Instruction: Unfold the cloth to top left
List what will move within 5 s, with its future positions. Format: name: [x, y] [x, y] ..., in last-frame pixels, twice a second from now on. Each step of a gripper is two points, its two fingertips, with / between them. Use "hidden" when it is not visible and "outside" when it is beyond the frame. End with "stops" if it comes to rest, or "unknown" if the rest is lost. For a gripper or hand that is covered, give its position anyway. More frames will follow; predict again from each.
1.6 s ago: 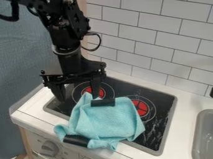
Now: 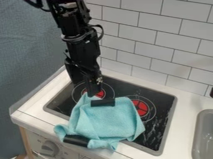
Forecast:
light blue cloth with black tape: [102, 122] [102, 122] [102, 122] [102, 122] [102, 122] [102, 122] [102, 123] [102, 123] [102, 119] [101, 109] [98, 99]
black robot gripper: [79, 87]/[92, 97] [86, 88]/[95, 98] [94, 91]/[99, 103] [102, 98]/[106, 111] [107, 100]/[110, 112] [109, 101]/[111, 111] [110, 104]/[112, 110] [110, 106]/[112, 110] [110, 95]/[111, 99] [109, 72]/[110, 76] [103, 52]/[105, 56]

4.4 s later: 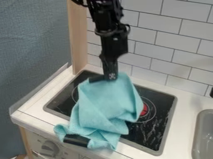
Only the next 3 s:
light blue cloth with black tape: [101, 111] [98, 100] [95, 97] [94, 98] [93, 103] [93, 106] [93, 108]
black robot gripper: [110, 77]/[111, 81] [105, 54]/[106, 58] [98, 46]/[100, 49] [97, 47]/[98, 50] [98, 58]/[99, 61] [99, 65]/[101, 68] [99, 66]/[101, 71]

